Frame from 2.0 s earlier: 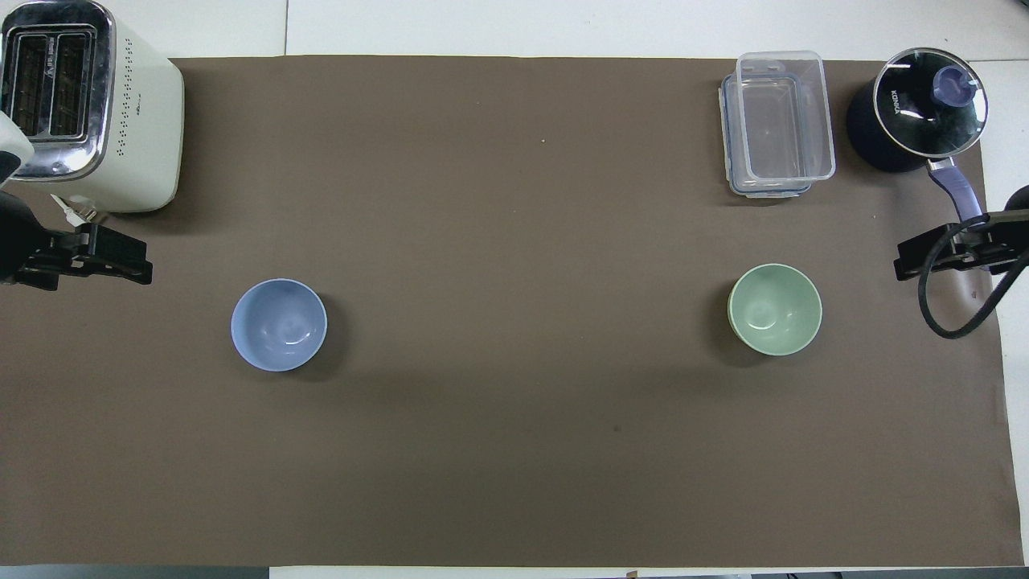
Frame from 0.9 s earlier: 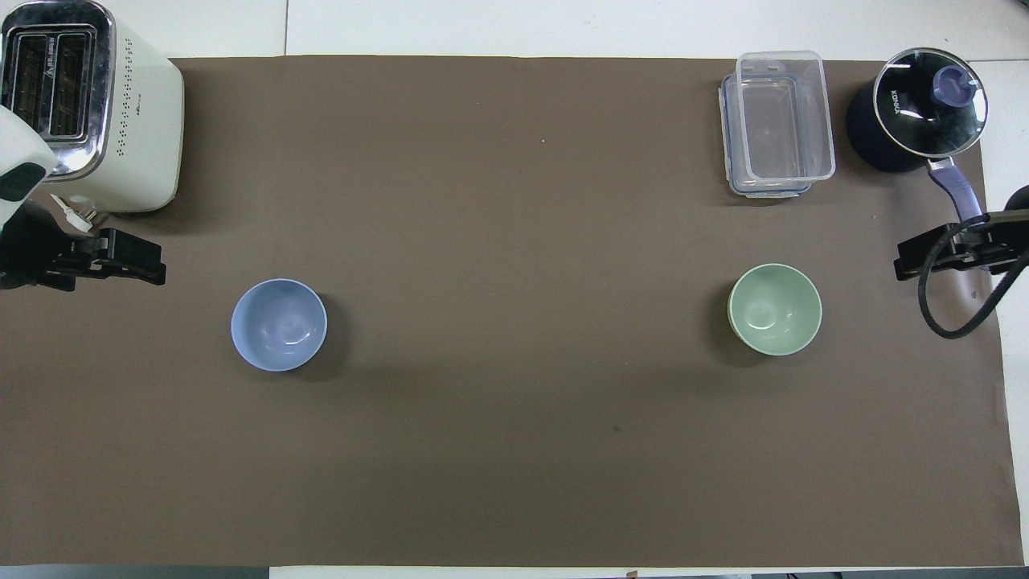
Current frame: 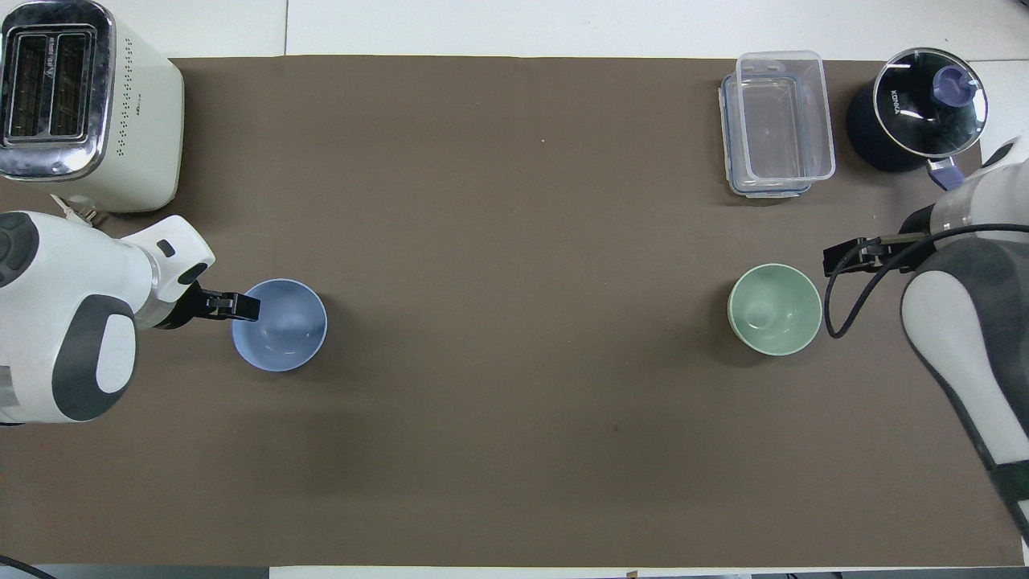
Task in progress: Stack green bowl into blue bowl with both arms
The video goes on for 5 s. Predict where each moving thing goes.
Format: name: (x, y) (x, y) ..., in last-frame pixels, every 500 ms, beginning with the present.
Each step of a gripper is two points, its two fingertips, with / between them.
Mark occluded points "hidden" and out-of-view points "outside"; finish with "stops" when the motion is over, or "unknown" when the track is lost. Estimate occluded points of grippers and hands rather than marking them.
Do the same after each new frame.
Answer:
blue bowl: (280, 325) (280, 325) (281, 324) (351, 286) (510, 333) (516, 336) stops
green bowl: (775, 309) (775, 309) (775, 308) (774, 289) (795, 272) (776, 271) (771, 272) (712, 274) (561, 280) (542, 304) (526, 322)
robot's left gripper: (250, 310)/(192, 307) (260, 319)/(215, 316) (244, 317)/(241, 317) (308, 273)/(305, 273) (464, 325)/(462, 325) (474, 330)/(472, 330) (493, 326)/(465, 325) (392, 263)/(321, 271) (194, 271)/(113, 274) (154, 282)/(63, 283) (160, 285)/(71, 287)
robot's right gripper: (893, 265)/(824, 269) (847, 280)/(791, 286) (817, 288)/(792, 292) (811, 281)/(809, 281) (836, 262)/(833, 263) (818, 261)/(815, 262) (814, 262)/(811, 262) (742, 266)/(739, 266) (601, 276)/(599, 277) (580, 301)/(577, 302) (559, 319)/(557, 319)

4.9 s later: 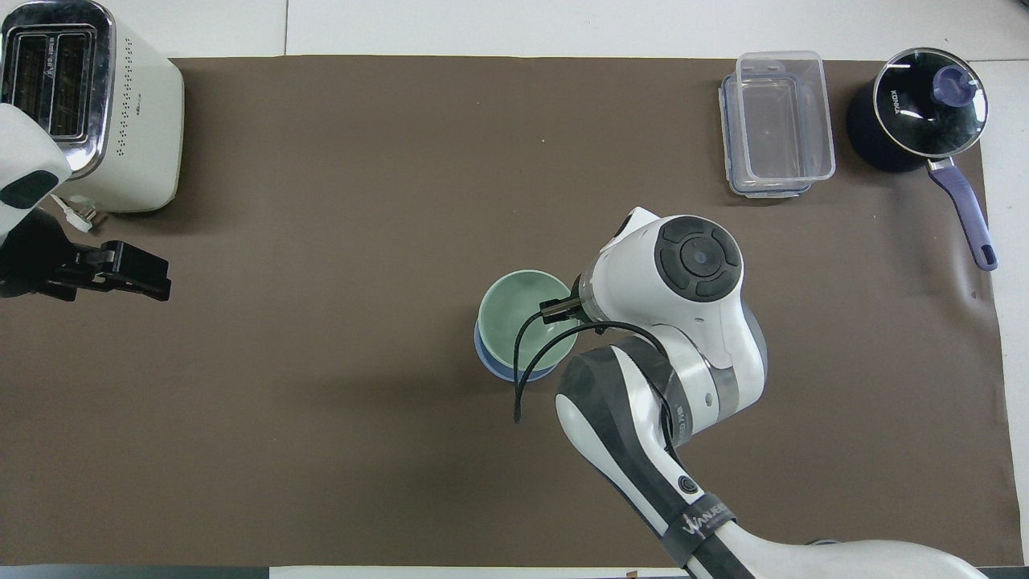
robot's right gripper: (567, 313)/(565, 314) (561, 319)/(558, 319) (562, 319)/(559, 320) (562, 319)/(559, 320) (565, 321)/(562, 321) (566, 321)/(564, 321) (583, 310)/(553, 317) (705, 241)/(639, 248) (928, 232)/(841, 233) (955, 259)/(867, 264) (970, 267)/(881, 271)

